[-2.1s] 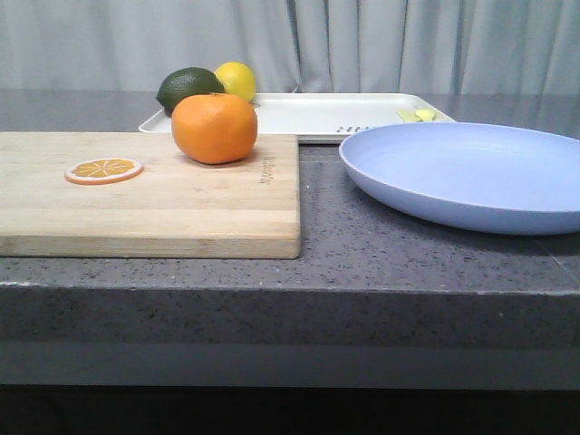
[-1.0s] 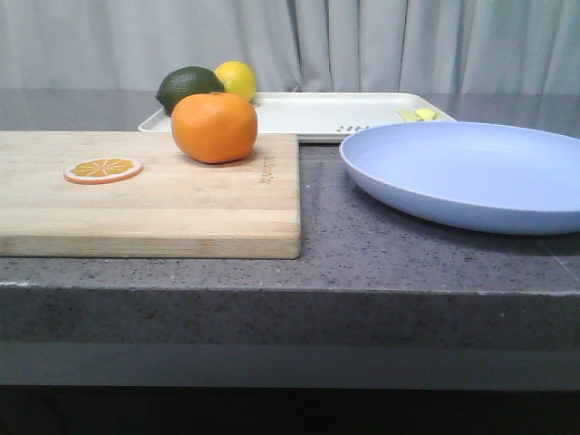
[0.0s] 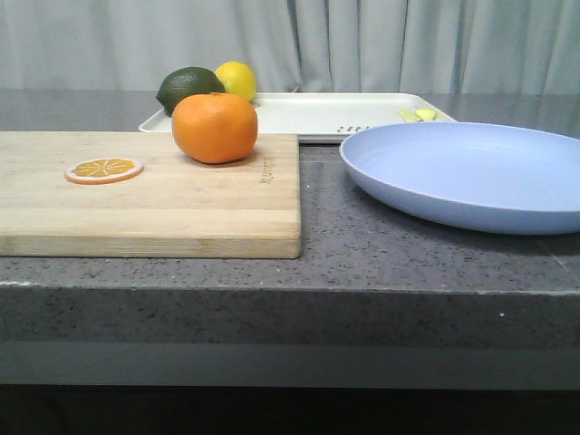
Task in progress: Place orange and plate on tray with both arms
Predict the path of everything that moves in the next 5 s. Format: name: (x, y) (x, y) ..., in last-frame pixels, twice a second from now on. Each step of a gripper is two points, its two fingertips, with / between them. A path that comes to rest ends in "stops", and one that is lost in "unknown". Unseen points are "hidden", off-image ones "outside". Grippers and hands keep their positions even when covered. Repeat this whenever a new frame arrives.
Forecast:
whole orange: (215, 128) (215, 128) (215, 128) (215, 128) (215, 128) (217, 126) (226, 120) (235, 114) (357, 128) (478, 144) (498, 153)
left gripper: outside outside outside outside (132, 66)/(226, 80) (182, 99)/(267, 115) (190, 104)/(276, 121) (199, 109)/(285, 127) (317, 124)/(411, 146) (432, 136)/(535, 160) (444, 130)/(556, 153)

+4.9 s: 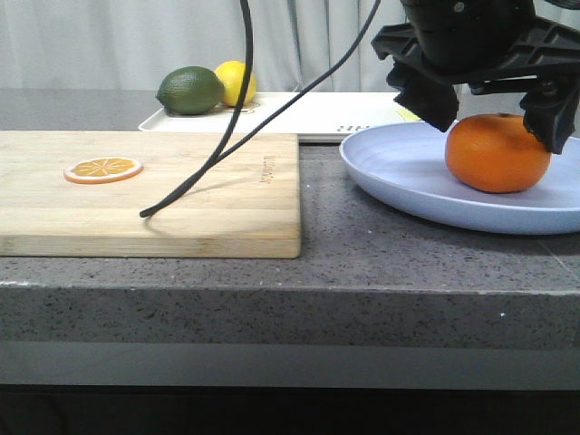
whole orange: (498, 153) (498, 153) (498, 153) (498, 153) (498, 153) (498, 153) (498, 153) (498, 153) (490, 151) (481, 150) (472, 108)
light blue plate: (484, 178) (484, 178) (484, 178) (484, 178) (484, 178) (484, 178) (484, 178) (484, 178) (477, 176) (467, 172) (458, 131)

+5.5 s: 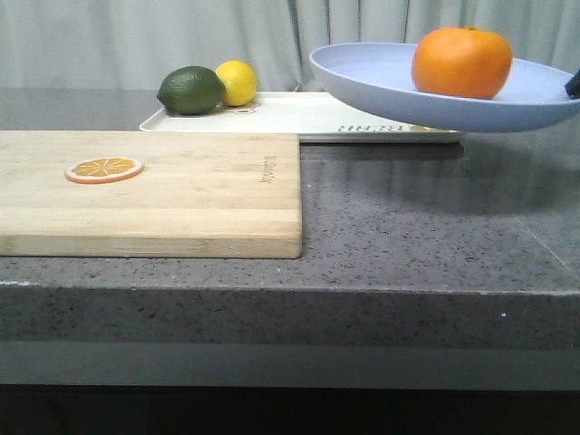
whole orange: (462, 64) (356, 40) (327, 71) (328, 82) (326, 88) (322, 92) stops
light blue plate: (449, 87) (344, 60) (318, 85) (319, 94) (320, 100) (320, 106) stops
right gripper: (565, 88)/(572, 99) (440, 63)/(451, 73) (399, 88)/(409, 95) (397, 98)/(407, 106) (395, 100)/(407, 109) (391, 93)/(411, 108) (399, 52)/(425, 71) outside outside outside outside

